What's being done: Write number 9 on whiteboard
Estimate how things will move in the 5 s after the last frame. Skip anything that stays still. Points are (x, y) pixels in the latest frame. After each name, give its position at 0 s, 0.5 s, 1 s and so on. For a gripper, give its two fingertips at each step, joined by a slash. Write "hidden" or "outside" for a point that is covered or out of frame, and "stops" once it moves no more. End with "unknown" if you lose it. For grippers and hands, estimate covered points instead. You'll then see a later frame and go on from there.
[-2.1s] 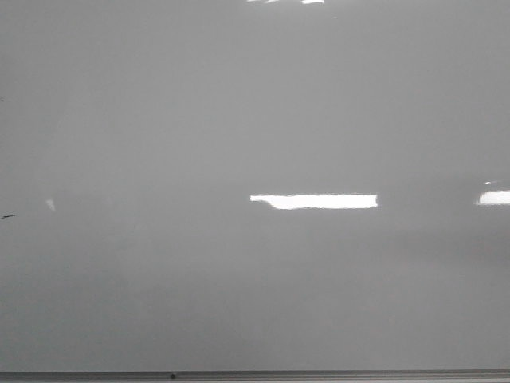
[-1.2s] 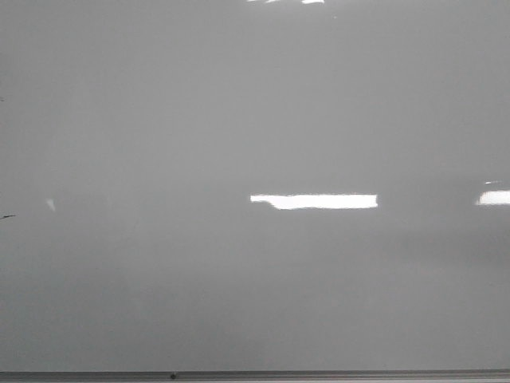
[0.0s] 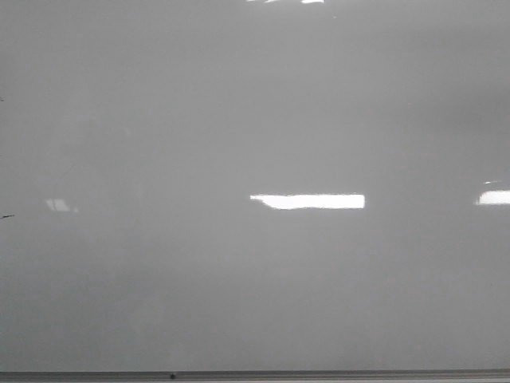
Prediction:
whiteboard marker with taped red magnet: hidden hidden hidden hidden hidden hidden hidden (139, 95) (204, 133) (277, 136) (360, 84)
left gripper: outside outside outside outside outside outside outside (102, 156)/(104, 120) (159, 199)/(167, 160) (168, 195)/(175, 158) (96, 112)/(92, 86)
right gripper: outside outside outside outside outside outside outside outside outside (354, 147)/(343, 84) (426, 82)/(418, 42)

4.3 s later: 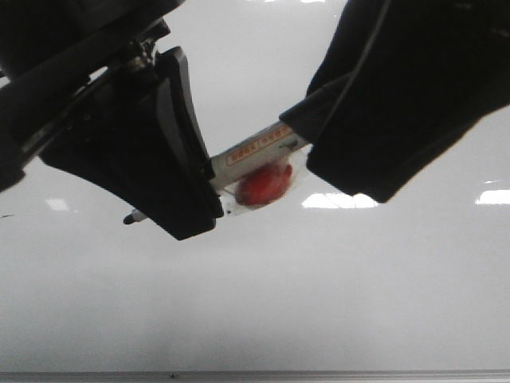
whiteboard marker with taped red magnet: (245, 156) (328, 104) (411, 52) (438, 19) (409, 21) (384, 51) (371, 90) (358, 128) (360, 129) (382, 142) (377, 139)
left gripper: (196, 227)/(207, 185) (124, 144)/(124, 114) (52, 61)/(41, 42) outside outside outside outside outside outside (253, 116)/(279, 76) (291, 154)/(313, 119)
right gripper: (327, 172)/(315, 100) (399, 107)/(389, 58) (471, 43)/(463, 16) (490, 20)/(481, 1) (447, 33)/(438, 10) (415, 67)/(406, 40) (402, 113)/(395, 79) (389, 158)/(383, 119) (412, 165)/(408, 118) (477, 180)/(462, 124) (471, 176)/(454, 120)

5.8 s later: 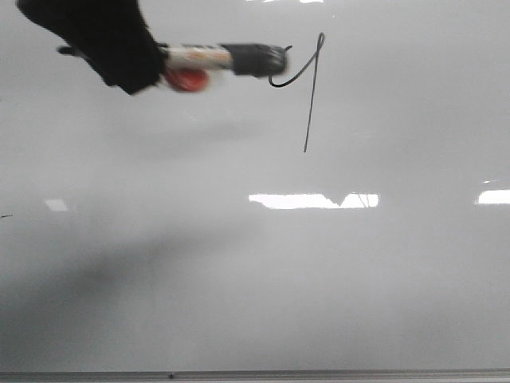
whiteboard marker with taped red magnet: (180, 61) (1, 20) (1, 62) stops
left gripper: (141, 86)/(156, 61) outside (19, 81)/(2, 112) outside outside outside outside outside outside outside outside

